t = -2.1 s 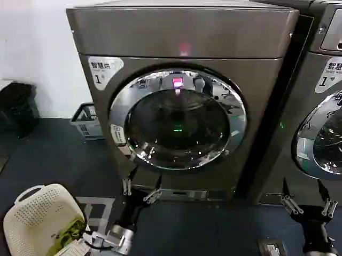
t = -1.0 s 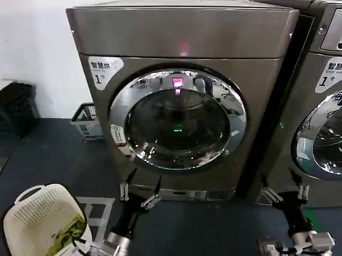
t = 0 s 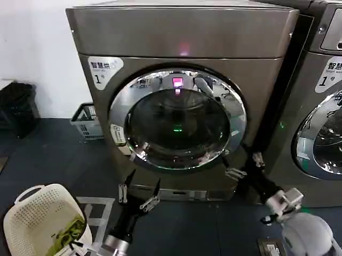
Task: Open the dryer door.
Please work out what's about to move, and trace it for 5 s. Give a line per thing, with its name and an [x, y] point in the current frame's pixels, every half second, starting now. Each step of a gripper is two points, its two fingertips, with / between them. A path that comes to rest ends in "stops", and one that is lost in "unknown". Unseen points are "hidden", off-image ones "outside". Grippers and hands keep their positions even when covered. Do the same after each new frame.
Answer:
robot's right gripper: [219, 144]/[238, 134] [198, 135]/[216, 123] [184, 132]/[200, 120] [172, 129]/[188, 117] [160, 128]/[177, 115] [150, 130]/[167, 119] [142, 132]/[159, 121] [136, 133]/[152, 121] [129, 133]/[145, 121] [122, 132]/[139, 120] [119, 131]/[135, 120]

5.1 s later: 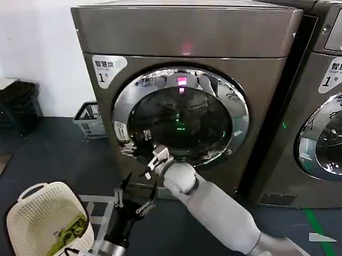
round chrome-rimmed glass dryer door: [178, 121] [178, 121] [178, 121] [178, 121] [178, 121] [177, 123] [176, 129] [175, 135] [176, 142] [178, 149] [179, 156]
robot's left gripper: [130, 168]/[154, 175] [130, 169]/[154, 176] [130, 169]/[154, 176] [130, 169]/[154, 176] [124, 173]/[148, 181] [91, 183]/[117, 189] [65, 174]/[91, 178] [66, 165]/[91, 169] [67, 154]/[91, 160] [82, 150]/[104, 158] [113, 145]/[130, 159]
robot's right gripper: [117, 131]/[134, 120] [116, 131]/[132, 120] [115, 134]/[130, 122] [113, 138]/[127, 125] [109, 140]/[123, 126] [105, 145]/[119, 130] [105, 157]/[118, 139] [115, 179]/[123, 157] [126, 204]/[129, 177] [145, 233]/[143, 199] [180, 225]/[179, 190]

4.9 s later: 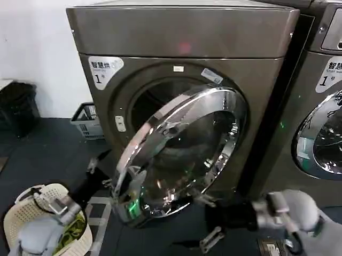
round chrome-rimmed glass dryer door: [179, 155] [181, 160] [201, 173] [240, 186] [301, 190] [317, 177] [318, 161] [318, 156] stops
robot's left gripper: [107, 146]/[125, 158] [134, 149]/[150, 166] [166, 155]/[180, 175] [198, 161]/[211, 182] [228, 162]/[241, 185] [260, 167]/[273, 191] [271, 163]/[284, 186] [274, 160]/[286, 183] [269, 163]/[283, 187] [227, 166]/[243, 188] [150, 171]/[168, 182]
robot's right gripper: [171, 231]/[169, 196] [222, 199]/[230, 168] [306, 184]/[332, 168] outside outside stops

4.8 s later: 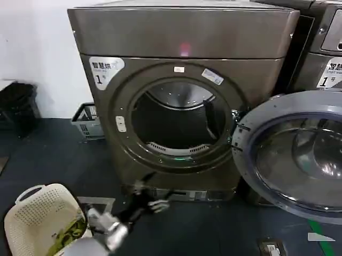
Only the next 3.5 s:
robot's left gripper: [180, 166]/[197, 184] [109, 181]/[130, 184] [66, 194]/[87, 189] [49, 212]/[69, 201] [45, 225]/[63, 211] [43, 229]/[61, 213] [41, 231]/[59, 215] [41, 233]/[58, 216]

